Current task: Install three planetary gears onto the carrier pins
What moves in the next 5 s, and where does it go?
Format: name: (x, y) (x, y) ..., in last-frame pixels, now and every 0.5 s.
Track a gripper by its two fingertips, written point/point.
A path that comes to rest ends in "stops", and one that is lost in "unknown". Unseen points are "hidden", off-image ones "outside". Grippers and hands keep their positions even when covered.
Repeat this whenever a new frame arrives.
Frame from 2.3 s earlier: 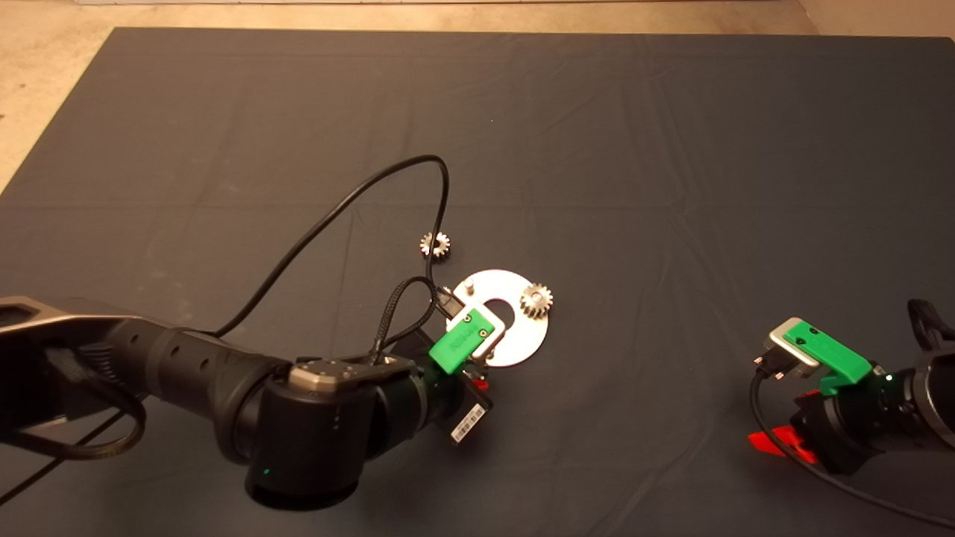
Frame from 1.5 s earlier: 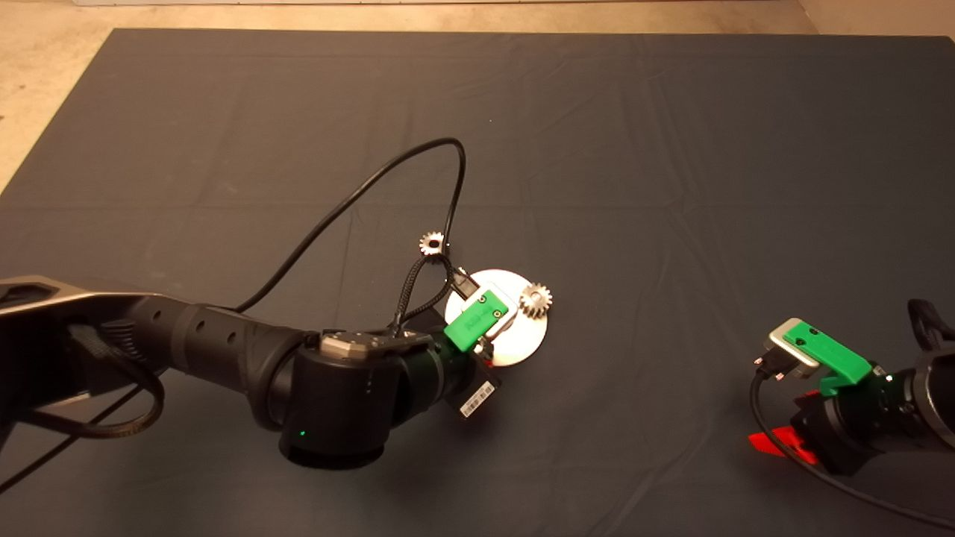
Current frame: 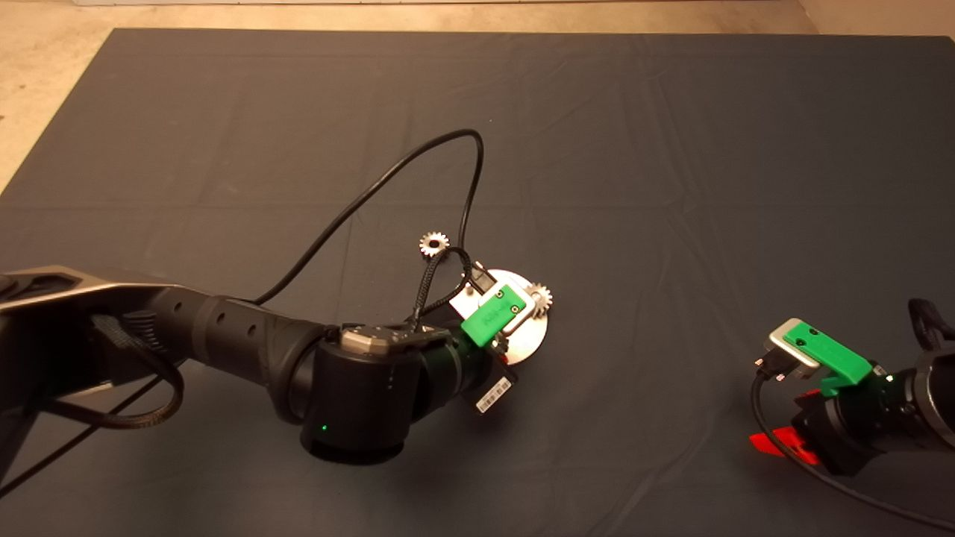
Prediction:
robot's right gripper: (757, 437)/(796, 405) (760, 438)/(798, 405) (766, 438)/(805, 405) (769, 438)/(808, 405) (782, 439)/(822, 407) (781, 439)/(821, 407) (789, 439)/(829, 408) stops

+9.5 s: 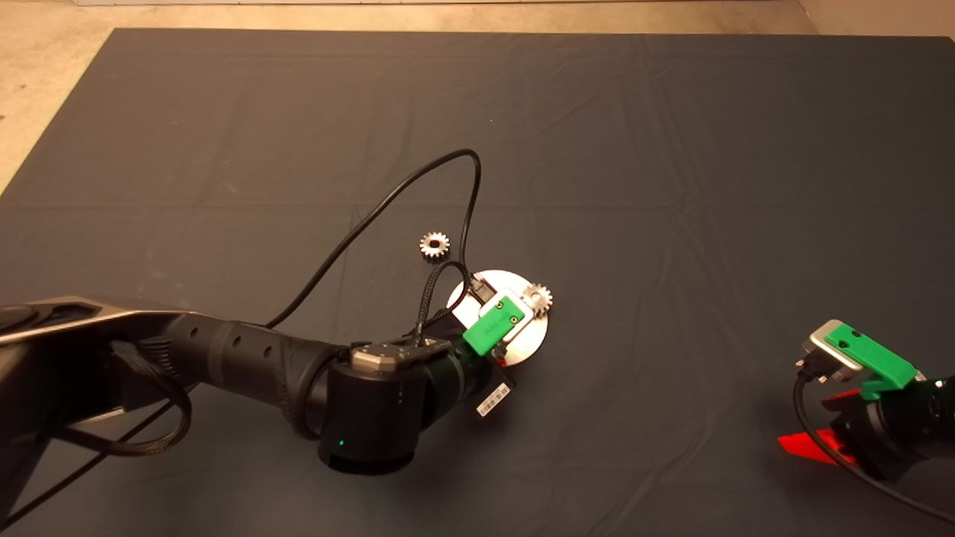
robot's left gripper: (484, 344)/(497, 357) (483, 346)/(496, 359) (483, 345)/(497, 360) (481, 343)/(499, 361) (480, 338)/(501, 359) (475, 332)/(503, 360) (481, 339)/(515, 377) (453, 356)/(489, 400) (385, 314)/(423, 356) (349, 282)/(387, 318) (354, 248)/(392, 284)

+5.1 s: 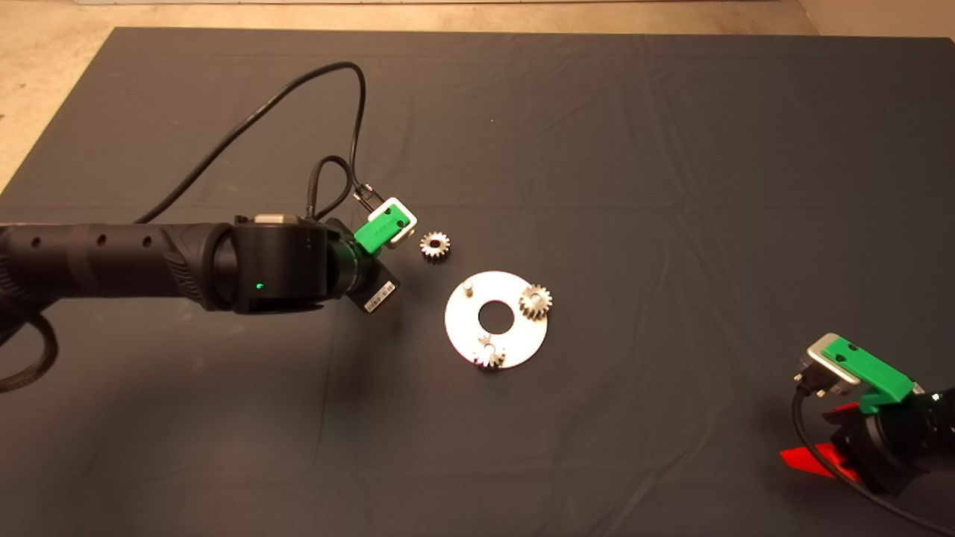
robot's left gripper: (354, 249)/(392, 284) (379, 244)/(415, 277) (390, 239)/(427, 269) (403, 238)/(440, 268) (412, 232)/(448, 260) stops

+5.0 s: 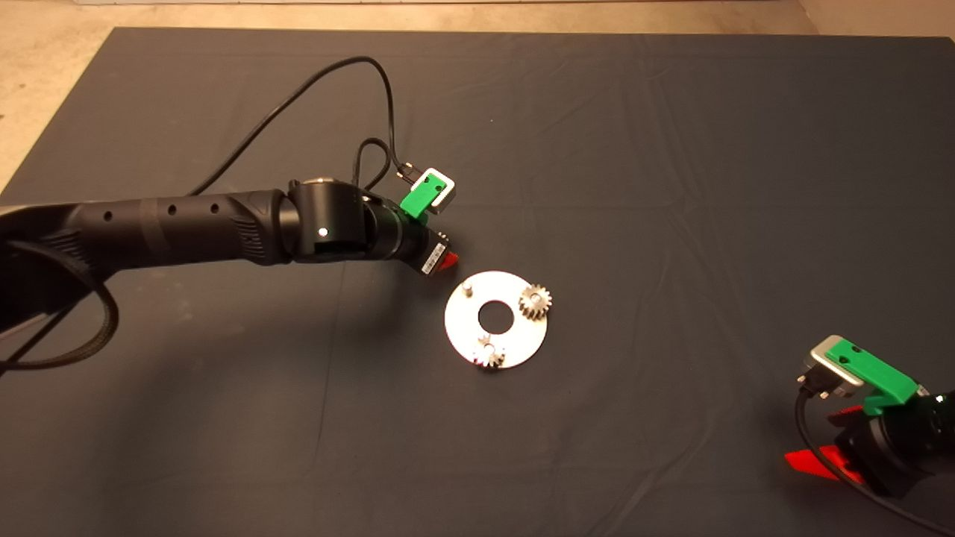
small silver gear: (434, 245) (434, 245) (434, 245) (434, 245) (435, 244) (436, 243) (436, 243) (436, 243) (433, 245) (431, 254) (428, 264)
robot's left gripper: (414, 230)/(450, 255) (414, 231)/(450, 256) (417, 237)/(448, 259) (421, 246)/(446, 263) (422, 246)/(445, 262) (425, 247)/(445, 261) (427, 247)/(443, 258) (427, 248)/(442, 258) (426, 249)/(439, 257) (393, 258)/(404, 266) (395, 269)/(406, 278)

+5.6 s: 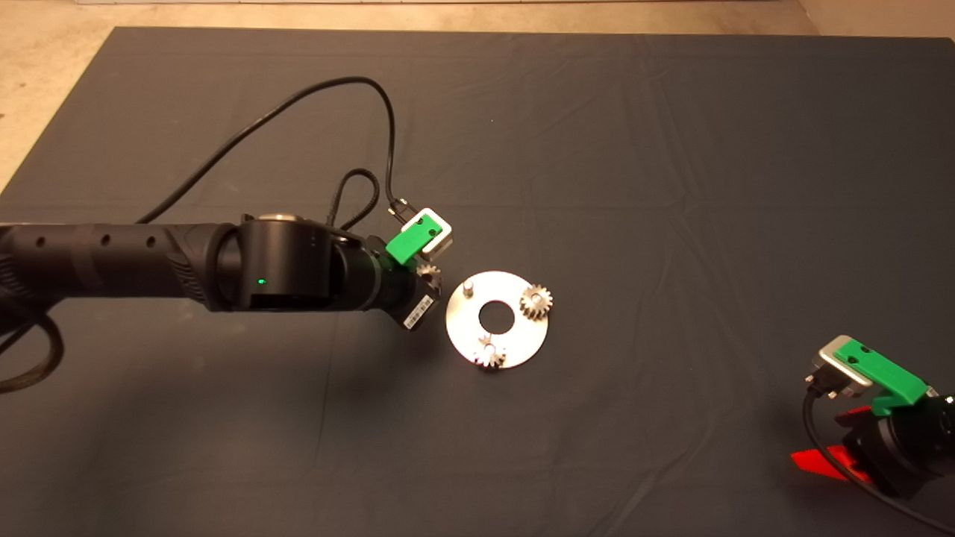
small silver gear: (425, 276) (443, 275) (448, 274) (460, 270) (464, 270) (469, 272) stops
robot's left gripper: (423, 282)/(434, 292) (438, 282)/(449, 292) (441, 281)/(452, 291) (452, 274)/(462, 283) (458, 275)/(468, 284) (461, 277)/(472, 285) (461, 278)/(472, 286) stops
robot's right gripper: (799, 455)/(838, 423) (799, 455)/(838, 423) (799, 455)/(837, 423) (799, 455)/(837, 423) (799, 455)/(837, 423) (801, 456)/(839, 423) (801, 456)/(839, 423) (801, 456)/(839, 423) (803, 456)/(842, 424) (806, 456)/(845, 424) (819, 458)/(859, 426)

